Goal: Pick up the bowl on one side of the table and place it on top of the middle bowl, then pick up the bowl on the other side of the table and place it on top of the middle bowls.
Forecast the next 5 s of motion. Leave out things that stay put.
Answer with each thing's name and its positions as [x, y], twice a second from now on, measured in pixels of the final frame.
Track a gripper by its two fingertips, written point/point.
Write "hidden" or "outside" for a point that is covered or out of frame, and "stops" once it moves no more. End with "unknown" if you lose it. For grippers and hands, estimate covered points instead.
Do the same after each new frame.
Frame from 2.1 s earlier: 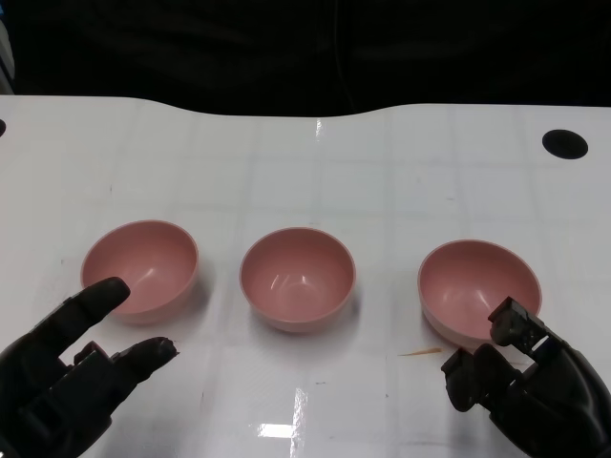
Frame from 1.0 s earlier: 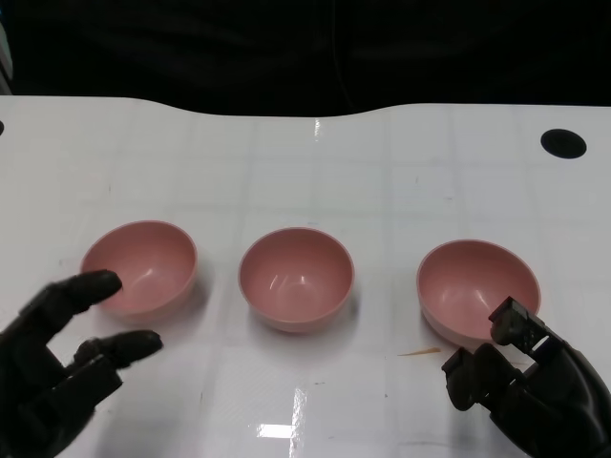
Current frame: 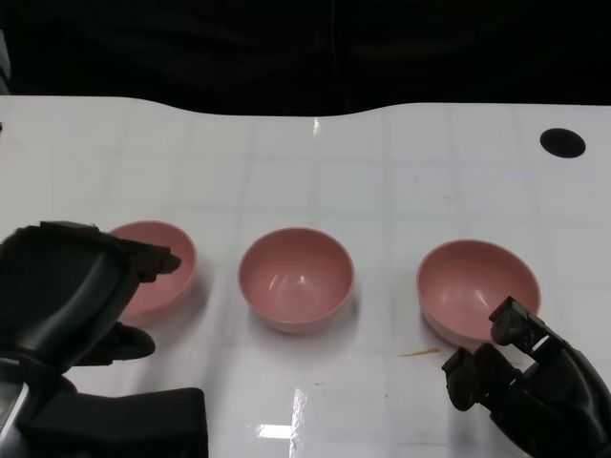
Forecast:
pink bowl: [140, 271] [140, 271] [140, 271] [140, 271] [140, 267] [145, 262] [164, 247] [208, 234] [251, 221] [285, 230] [307, 249]
left gripper: [152, 346]/[178, 262] [153, 343]/[174, 264] [154, 341]/[170, 265] [162, 338]/[178, 275] [157, 329]/[180, 277] [158, 317]/[182, 271] [176, 299]/[197, 252] [209, 290]/[234, 245] [242, 280]/[271, 238] [268, 289]/[303, 249] [286, 306]/[324, 269]
right gripper: [462, 406]/[499, 339] [459, 405]/[496, 338] [456, 404]/[494, 337] [453, 406]/[490, 339] [451, 409]/[488, 342] [452, 409]/[488, 342] [451, 408]/[488, 341] [450, 407]/[486, 340] stops

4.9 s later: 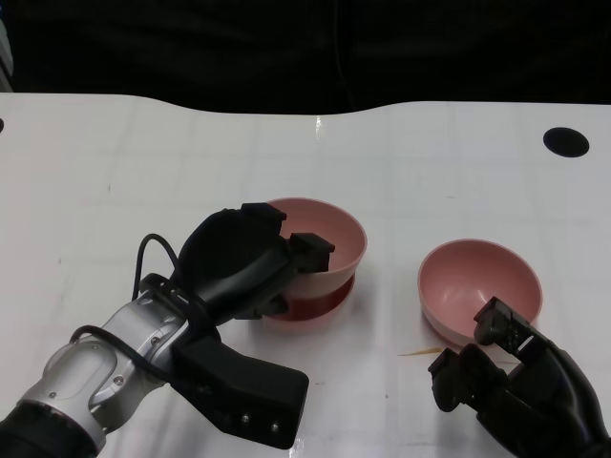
pink bowl: [307, 248] [305, 254] [300, 258] [296, 257] [297, 273] [297, 276] [296, 274] stops
left gripper: [286, 305]/[325, 268] [285, 309]/[324, 271] [279, 312]/[316, 278] [282, 317]/[314, 286] [304, 337]/[331, 272] [310, 344]/[336, 268] [312, 346]/[338, 267] [308, 354]/[331, 273] [310, 344]/[333, 259] [300, 336]/[323, 253] [263, 326]/[271, 249]

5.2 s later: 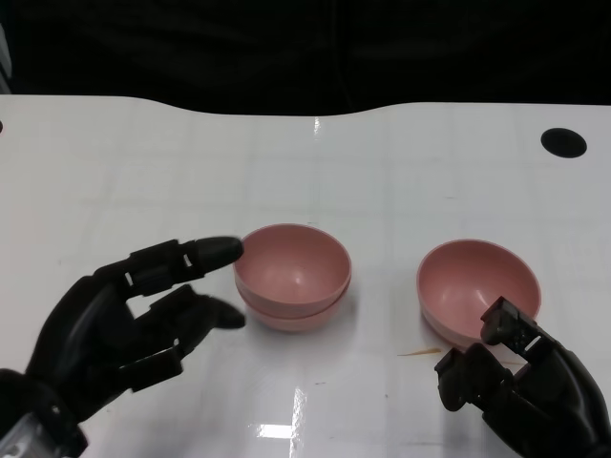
left gripper: [243, 321]/[241, 247] [189, 392]/[160, 337] [168, 416]/[139, 356] [155, 417]/[127, 351] [157, 414]/[128, 346] [157, 398]/[131, 328] [159, 385]/[134, 314] [164, 385]/[139, 311] [169, 385]/[144, 307] [170, 381]/[145, 304] [171, 379]/[146, 301]
right gripper: [453, 406]/[489, 340] [456, 398]/[487, 335] [461, 377]/[472, 339] [462, 372]/[475, 351] [475, 363]/[462, 354] [450, 369]/[438, 277] [456, 352]/[455, 241] [458, 356]/[456, 250] [459, 361]/[457, 259] [449, 363]/[443, 262] [444, 350]/[439, 253]

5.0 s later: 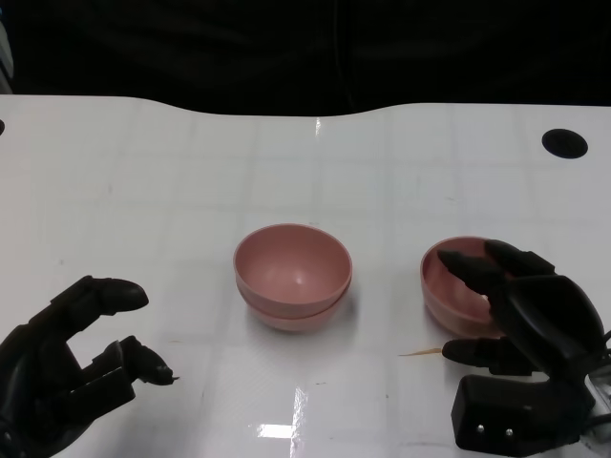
pink bowl: [478, 289] [470, 259] [443, 257] [426, 263] [426, 260] [436, 251] [452, 236] [410, 217] [368, 198] [327, 179] [296, 200]
left gripper: [171, 379]/[146, 301] [173, 377]/[147, 295] [175, 377]/[148, 294] [175, 376]/[148, 294] [174, 376]/[147, 294] [174, 374]/[146, 292] [175, 372]/[145, 290] [178, 369]/[148, 288] [180, 365]/[151, 287] [183, 362]/[154, 285] [186, 362]/[158, 285]
right gripper: [444, 350]/[439, 253] [450, 334]/[456, 245] [447, 320]/[449, 293] [445, 319]/[434, 305] [447, 314]/[437, 299] [457, 303]/[449, 285] [470, 289]/[463, 271] [436, 270]/[428, 253] [402, 250]/[392, 234] [368, 231]/[357, 216] [344, 249]/[331, 236]

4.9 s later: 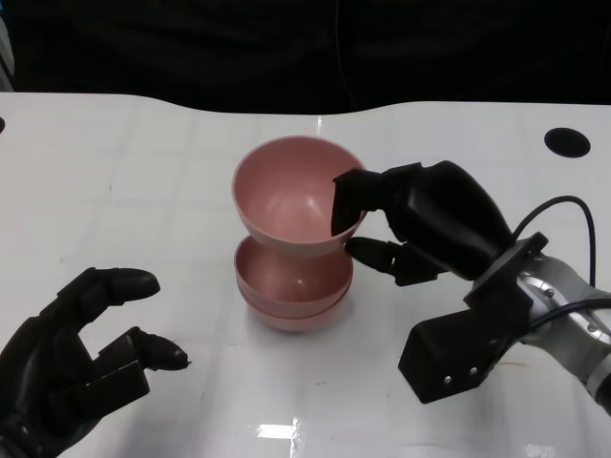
pink bowl: [300, 197] [283, 214] [280, 225] [294, 225] [310, 230] [309, 237] [305, 244] [300, 251] [289, 256] stops
right gripper: [347, 245]/[334, 233] [331, 262]/[318, 251] [330, 270]/[316, 260] [340, 272]/[326, 258] [352, 276]/[339, 258] [351, 280]/[337, 260] [347, 285]/[330, 262] [344, 289]/[324, 264] [344, 322]/[298, 223] [348, 321]/[299, 222] [374, 302]/[343, 172]

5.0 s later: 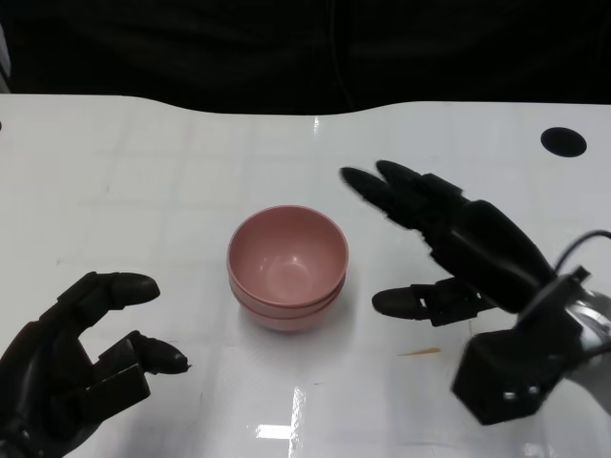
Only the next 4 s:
left gripper: [186, 366]/[158, 291] [180, 365]/[153, 290] [179, 367]/[151, 290] [174, 367]/[145, 290] [174, 369]/[146, 293] [174, 370]/[147, 296] stops
right gripper: [374, 302]/[343, 172] [384, 272]/[419, 180] [429, 339]/[450, 255] [464, 353]/[506, 293] [464, 357]/[504, 297] [464, 362]/[503, 300] [466, 371]/[504, 308] [468, 382]/[505, 319] [468, 385]/[503, 322]

